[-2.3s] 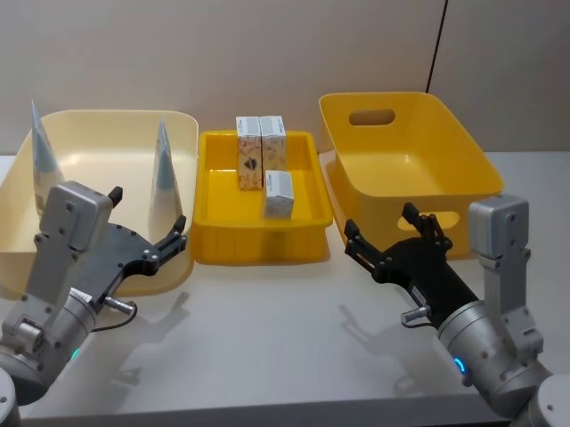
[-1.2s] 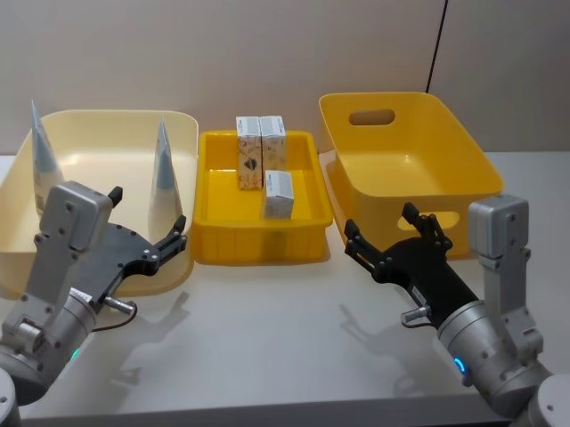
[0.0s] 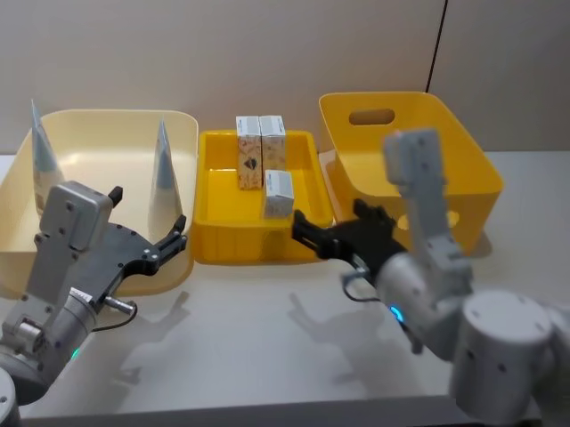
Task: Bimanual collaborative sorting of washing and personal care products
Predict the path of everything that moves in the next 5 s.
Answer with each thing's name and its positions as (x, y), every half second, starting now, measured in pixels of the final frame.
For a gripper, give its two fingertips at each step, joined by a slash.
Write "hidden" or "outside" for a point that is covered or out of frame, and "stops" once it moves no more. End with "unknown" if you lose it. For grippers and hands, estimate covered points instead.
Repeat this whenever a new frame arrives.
small patterned carton with white top: (278, 207) (278, 207) (278, 207) (278, 207) (278, 207) (278, 207) (280, 207) (277, 202) (272, 168) (283, 96) (354, 35)
robot's right gripper: (299, 217)/(358, 203) (256, 188)/(316, 172) (250, 184)/(307, 166) (250, 192)/(307, 177) (256, 195)/(313, 186) (257, 200)/(306, 194) (269, 200)/(295, 197) (267, 198)/(293, 196) (260, 163)/(287, 160) (270, 89)/(299, 86) (348, 12)/(379, 8)

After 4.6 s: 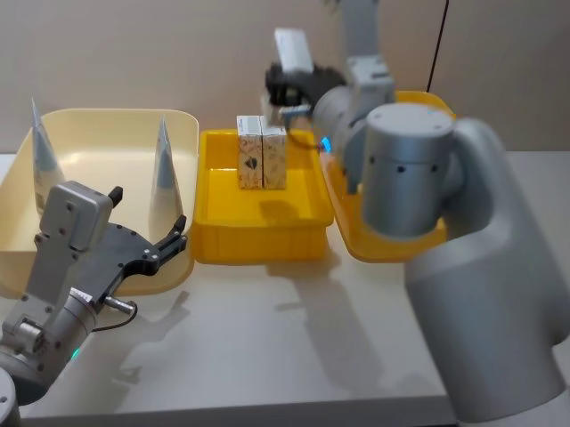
small patterned carton with white top: (287, 78) (370, 24) (412, 60) (389, 190) (387, 188) (388, 188) stops
robot's left gripper: (120, 189)/(180, 217) (120, 189)/(180, 218) (120, 189)/(180, 217) (120, 189)/(180, 217) (120, 189)/(180, 217) (121, 169)/(181, 199) (137, 85)/(197, 118) (149, 57)/(208, 89) (162, 54)/(219, 87) (168, 92)/(221, 124) (154, 123)/(206, 152)
robot's right gripper: (279, 69)/(308, 66) (366, 10)/(397, 6) (406, 51)/(435, 47) (381, 109)/(423, 102) (366, 129)/(422, 121) (364, 135)/(419, 127) stops

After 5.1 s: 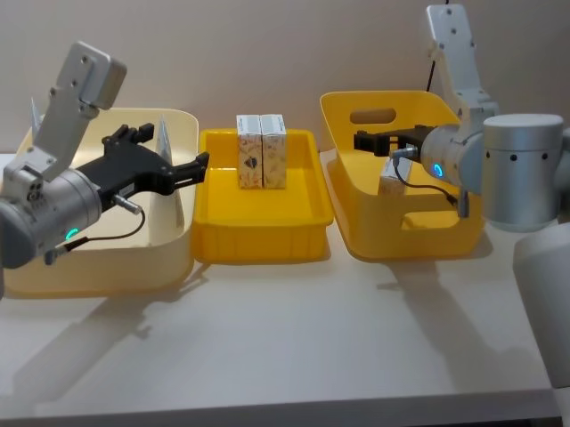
blue and white tube: (166, 187) (166, 187) (166, 187) (166, 187) (163, 186) (161, 186) (159, 184) (159, 173) (159, 140) (164, 97) (191, 28)
robot's left gripper: (151, 127)/(203, 156) (134, 140)/(187, 166) (131, 142)/(183, 166) (137, 140)/(187, 164) (144, 141)/(185, 162) (155, 147)/(173, 156) (158, 150)/(169, 155) (158, 141)/(168, 146) (158, 127)/(168, 133) (163, 56)/(173, 62) outside
robot's right gripper: (363, 138)/(418, 130) (363, 138)/(418, 130) (363, 138)/(418, 130) (363, 138)/(418, 130) (363, 138)/(418, 130) (363, 138)/(418, 130) (363, 138)/(418, 129) (363, 138)/(418, 130) (363, 138)/(418, 129) (363, 138)/(418, 129) (349, 129)/(404, 116)

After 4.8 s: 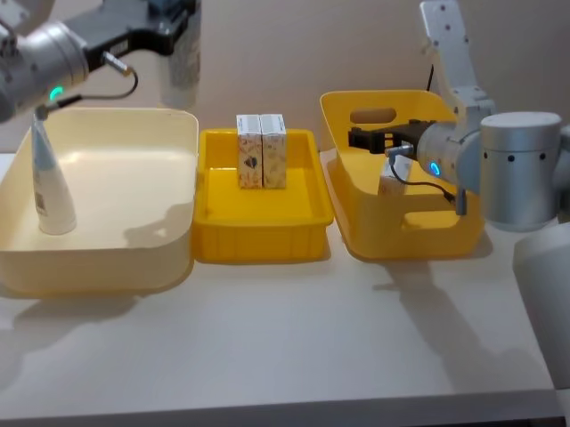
blue and white tube: (179, 42) (214, 4) (232, 2) (240, 7) (247, 11) (235, 15) (220, 18) (214, 18) stops
robot's left gripper: outside/(189, 0) outside outside outside outside outside outside outside outside outside outside
robot's right gripper: (358, 134)/(412, 124) (327, 120)/(382, 101) (296, 116)/(348, 88) (280, 106)/(332, 79) (238, 88)/(289, 60) (200, 65)/(250, 34) (189, 37)/(241, 4) (182, 31)/outside (182, 28)/outside (183, 26)/(226, 1) (185, 25)/(224, 2)

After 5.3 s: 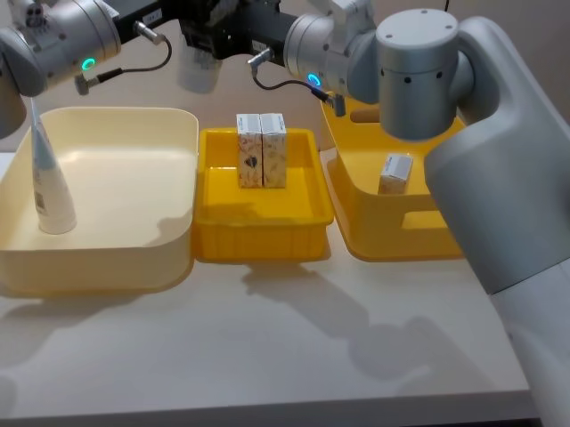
small patterned carton with white top: (392, 188) (392, 188) (392, 188) (392, 188) (392, 188) (392, 188) (392, 191) (392, 207) (392, 230) (391, 255) (392, 274)
blue and white tube: (210, 19) (211, 18) (211, 18) (211, 18) (211, 18) (211, 18) (211, 21) (211, 37) (211, 60) (212, 86) (213, 107)

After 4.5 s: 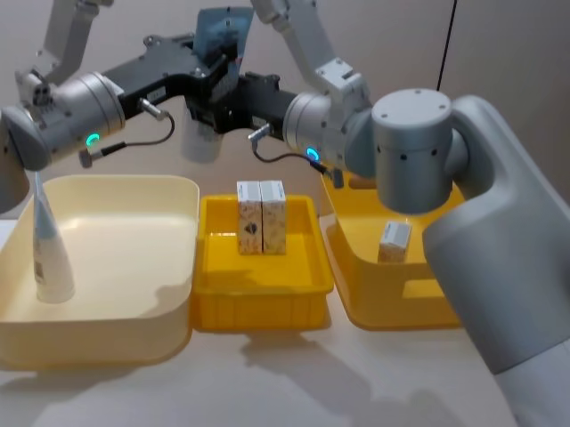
small patterned carton with white top: (391, 255) (392, 274) (390, 296) (386, 321) (389, 333) (403, 320) (416, 304) (425, 298) (427, 297) stops
blue and white tube: (212, 86) (213, 107) (211, 131) (207, 158) (209, 170) (225, 155) (240, 137) (252, 129) (254, 127) (254, 127) (253, 122)

